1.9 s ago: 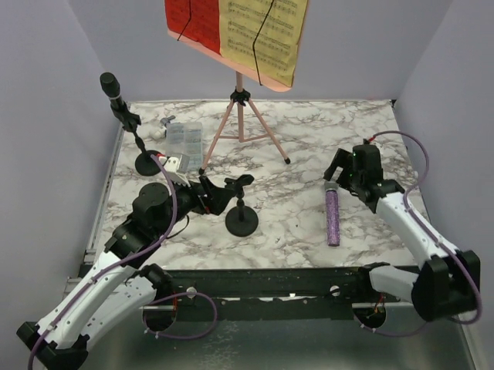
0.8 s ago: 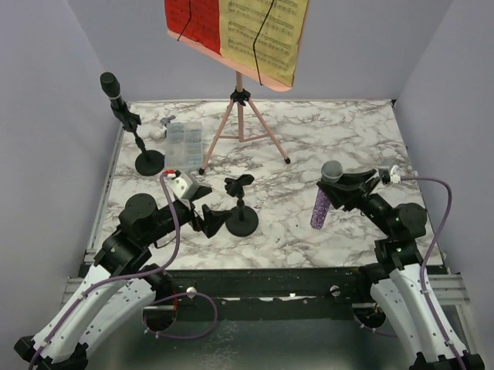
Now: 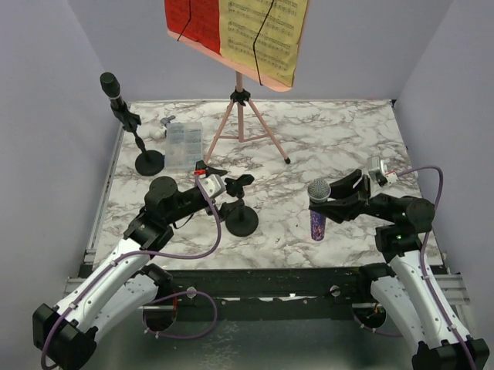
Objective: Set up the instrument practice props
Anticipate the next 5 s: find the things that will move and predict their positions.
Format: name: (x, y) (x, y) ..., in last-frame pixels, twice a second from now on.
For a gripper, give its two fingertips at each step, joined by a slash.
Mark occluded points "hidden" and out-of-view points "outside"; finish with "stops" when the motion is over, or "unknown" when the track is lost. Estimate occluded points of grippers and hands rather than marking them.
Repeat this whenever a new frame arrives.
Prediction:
purple glitter microphone: (318, 208) (316, 210) (313, 188) (278, 180) (246, 179) (246, 180) (244, 182) stops
robot's left gripper: (229, 173)/(244, 200) (233, 177)/(242, 194) (235, 182)/(239, 190) (235, 182)/(239, 192) (233, 183)/(238, 193) (234, 184)/(238, 194) (232, 185)/(237, 195) (227, 175)/(241, 203) (223, 171)/(239, 200) (225, 176)/(236, 194) (232, 183)/(237, 194)
robot's right gripper: (311, 201)/(312, 190) (309, 202)/(310, 191) (306, 184)/(306, 172) (251, 167)/(252, 154) (226, 184)/(225, 171) (229, 180)/(231, 168) (228, 179)/(230, 168) (237, 188)/(244, 165) (258, 192)/(270, 173) (246, 186)/(259, 176) (239, 196)/(250, 179)

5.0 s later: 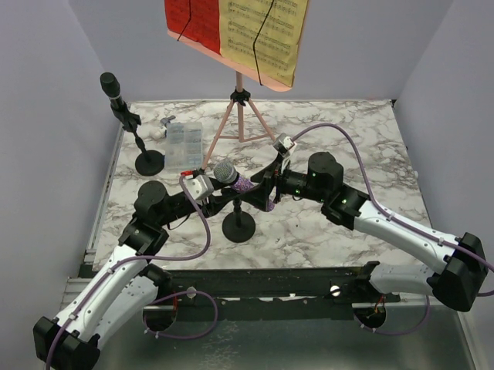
robot's left gripper: (232, 184)/(237, 194) (235, 186)/(240, 195) (213, 175)/(231, 202) (196, 190)/(216, 187) (211, 211)/(225, 210) (231, 208)/(244, 219) (233, 206)/(240, 211) (235, 204)/(240, 209) stops
robot's right gripper: (239, 196)/(250, 179) (240, 199)/(250, 180) (230, 190)/(240, 171) (229, 194)/(237, 178) (229, 192)/(235, 179) (228, 191)/(234, 179) stops

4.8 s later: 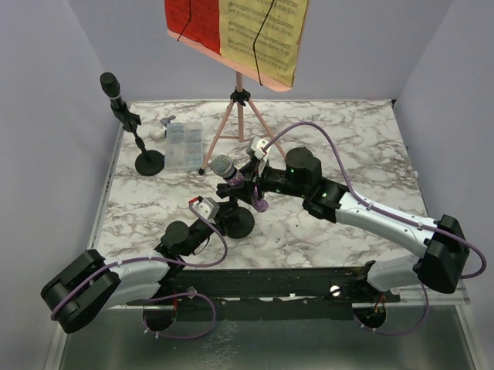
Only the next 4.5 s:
purple glitter microphone: (239, 182) (239, 181) (242, 180) (239, 178) (212, 162) (179, 142) (168, 138) (162, 139) (157, 140) (157, 140)
short black microphone stand: (236, 211) (239, 209) (240, 207) (232, 207) (208, 192) (179, 174) (171, 171) (169, 171) stops
robot's left gripper: (235, 202)/(241, 207) (237, 201)/(243, 205) (239, 199)/(244, 203) (221, 193)/(242, 203) (187, 185)/(204, 195) (121, 182)/(146, 200) (100, 190)/(126, 210) (98, 191)/(125, 208) (129, 162)/(160, 177) (116, 117)/(150, 134)
robot's right gripper: (225, 190)/(231, 176) (226, 189)/(231, 175) (228, 186)/(234, 173) (226, 183)/(233, 170) (209, 160)/(218, 149) (165, 144)/(173, 134) (150, 143)/(158, 133) (160, 150)/(182, 132) (266, 160)/(290, 149) (336, 111)/(356, 98)

